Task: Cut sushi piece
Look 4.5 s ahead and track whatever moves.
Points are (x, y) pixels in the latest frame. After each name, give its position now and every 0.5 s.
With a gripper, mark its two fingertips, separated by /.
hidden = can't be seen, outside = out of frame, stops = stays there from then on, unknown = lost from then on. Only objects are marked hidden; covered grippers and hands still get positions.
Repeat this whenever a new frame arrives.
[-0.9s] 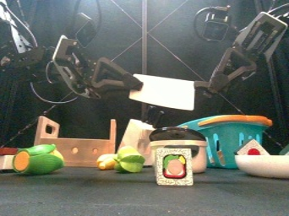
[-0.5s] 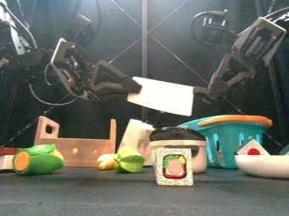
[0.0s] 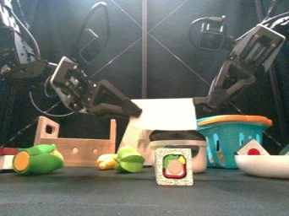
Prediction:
toy cleaver with white blade and black handle: (169, 113) (169, 123) (170, 129) (169, 133) (169, 140) (168, 147) (168, 154) (168, 157) (168, 157) (165, 156)
robot's left gripper: (142, 120)/(142, 118) (142, 124)/(142, 121) (142, 128)/(142, 126) (141, 133)/(141, 131) (140, 142)/(140, 140) (139, 156)/(139, 155) (141, 162)/(141, 162) (142, 161)/(143, 161) (143, 155)/(145, 154) (144, 150)/(146, 149)
robot's right gripper: (210, 105)/(206, 110) (212, 109)/(207, 114) (213, 114)/(209, 120) (213, 120)/(209, 124) (213, 125)/(209, 129) (212, 141)/(208, 144) (213, 149)/(208, 151) (211, 148)/(207, 150) (207, 147)/(203, 149) (203, 144)/(200, 146)

